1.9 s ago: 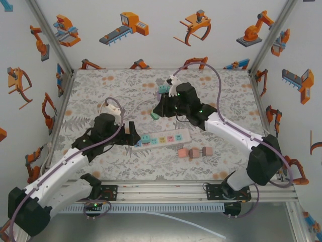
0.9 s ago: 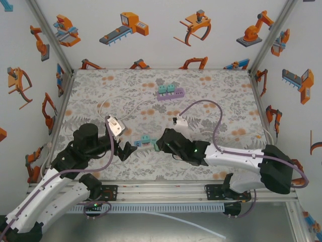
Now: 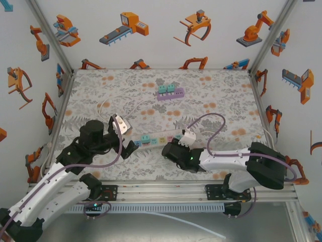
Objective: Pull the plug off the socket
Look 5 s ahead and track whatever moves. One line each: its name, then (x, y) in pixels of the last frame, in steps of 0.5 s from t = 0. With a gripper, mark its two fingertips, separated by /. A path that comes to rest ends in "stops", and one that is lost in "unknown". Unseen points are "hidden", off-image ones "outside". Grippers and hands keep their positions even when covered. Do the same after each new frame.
teal plug: (145, 139) (145, 139) (145, 139) (145, 139) (145, 139) (145, 139) (145, 139) (145, 139) (145, 137) (145, 134) (145, 128)
robot's left gripper: (129, 125)/(140, 142) (127, 124)/(140, 139) (118, 121)/(135, 130) (111, 125)/(129, 125) (113, 131)/(129, 128) (116, 137)/(130, 133) (121, 139)/(132, 135) (123, 139)/(134, 135) (126, 138)/(136, 135) (127, 137)/(137, 134) (124, 140)/(135, 137)
robot's right gripper: (171, 143)/(178, 146) (174, 143)/(181, 146) (170, 132)/(180, 133) (155, 130)/(163, 122) (146, 134)/(147, 122) (143, 141)/(142, 131) (140, 141)/(139, 134) (140, 140)/(139, 134) (140, 135)/(140, 130) (139, 134)/(139, 129) (141, 127)/(142, 122)

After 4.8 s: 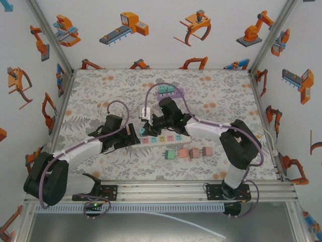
teal plug: (144, 132) (149, 124) (159, 129) (156, 146) (157, 152) (157, 154) stops
robot's left gripper: (126, 138)/(136, 135) (123, 136)/(135, 134) (126, 124)/(138, 132) (128, 129)/(137, 147) (130, 135)/(137, 153) (132, 137)/(140, 154) (132, 133)/(142, 147) (130, 117)/(146, 124) (133, 86)/(148, 83) (143, 84)/(152, 81) (149, 87)/(155, 84)
robot's right gripper: (139, 130)/(139, 125) (146, 113)/(150, 110) (161, 121)/(166, 121) (159, 137)/(164, 138) (160, 142)/(164, 144) (161, 144)/(167, 147) (166, 139)/(173, 142) (193, 102)/(200, 106) (190, 79)/(196, 83) (185, 83)/(190, 86) (183, 83)/(186, 85)

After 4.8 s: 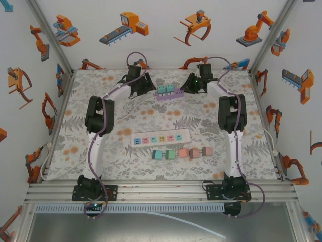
teal plug: (170, 88) (167, 98) (164, 108) (162, 113) (162, 113) (162, 113) (162, 113) (162, 112) (162, 112) (162, 109) (160, 104)
teal plug: (162, 89) (158, 98) (154, 108) (153, 112) stops
purple power strip: (170, 94) (167, 103) (164, 114) (163, 119) stops
robot's left gripper: (147, 86)/(155, 83) (150, 92)/(154, 90) (143, 107)/(148, 105) (135, 102)/(142, 100) (136, 103)/(144, 103) (139, 106)/(147, 105) (141, 108)/(149, 108) (144, 112)/(151, 111) stops
robot's right gripper: (184, 82)/(187, 85) (182, 89)/(185, 91) (179, 107)/(182, 109) (180, 106)/(185, 108) (166, 102)/(171, 97) (158, 110)/(159, 103) (157, 112)/(157, 106) (157, 113)/(157, 109) (157, 113)/(157, 108) (155, 109)/(156, 105) (154, 103)/(155, 98)

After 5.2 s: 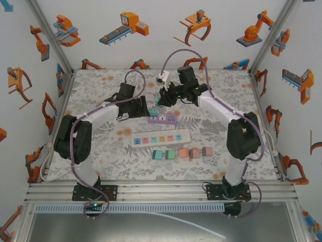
teal plug: (160, 102) (172, 108) (180, 137) (186, 164) (186, 168) (187, 169) stops
robot's left gripper: (141, 109)/(149, 108) (141, 99)/(148, 101) (139, 110)/(146, 122) (141, 125)/(146, 145) (142, 127)/(147, 146) (142, 126)/(148, 145) (142, 126)/(148, 144) (133, 114)/(146, 128) (119, 106)/(136, 108) (117, 107)/(134, 105) (120, 108)/(136, 104)
robot's right gripper: (155, 97)/(157, 93) (171, 97)/(176, 96) (184, 125)/(188, 126) (189, 152)/(193, 154) (188, 157)/(192, 160) (189, 158)/(195, 163) (192, 153)/(202, 159) (175, 132)/(192, 122) (156, 119)/(162, 101) (147, 112)/(149, 98) (146, 111)/(147, 103)

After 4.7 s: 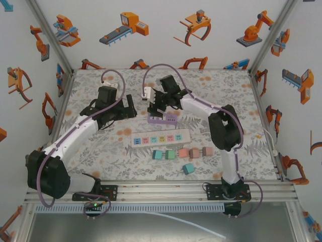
teal plug: (153, 112) (153, 113) (153, 113) (152, 114) (152, 113) (152, 110) (156, 107) (167, 124) (170, 150) (169, 166) (169, 168)
robot's left gripper: (118, 108)/(134, 105) (123, 109)/(139, 105) (132, 113)/(142, 109) (136, 117)/(145, 113) (136, 116)/(144, 112) (136, 115)/(145, 111) (134, 115)/(142, 111) (128, 103)/(139, 103) (130, 118)/(139, 133) (133, 135)/(137, 156) (135, 136)/(139, 156)
robot's right gripper: (146, 111)/(148, 100) (146, 112)/(147, 105) (145, 112)/(146, 107) (144, 112)/(145, 108) (145, 113)/(145, 108) (143, 109)/(144, 104) (148, 99)/(150, 95) (169, 108)/(173, 107) (170, 137)/(174, 138) (171, 154)/(176, 154) (170, 154)/(176, 156)

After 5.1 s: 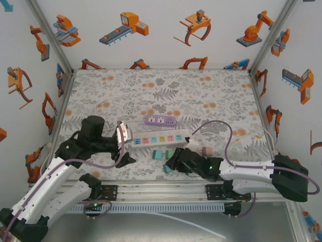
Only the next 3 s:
robot's left gripper: (135, 136)/(139, 157) (135, 135)/(139, 155) (126, 123)/(138, 139) (98, 121)/(117, 122) (86, 125)/(104, 122) (91, 117)/(107, 115) (89, 115)/(106, 112)
robot's right gripper: (170, 155)/(176, 157) (176, 146)/(184, 148) (203, 114)/(220, 118) (215, 111)/(234, 113) (218, 114)/(235, 117) stops

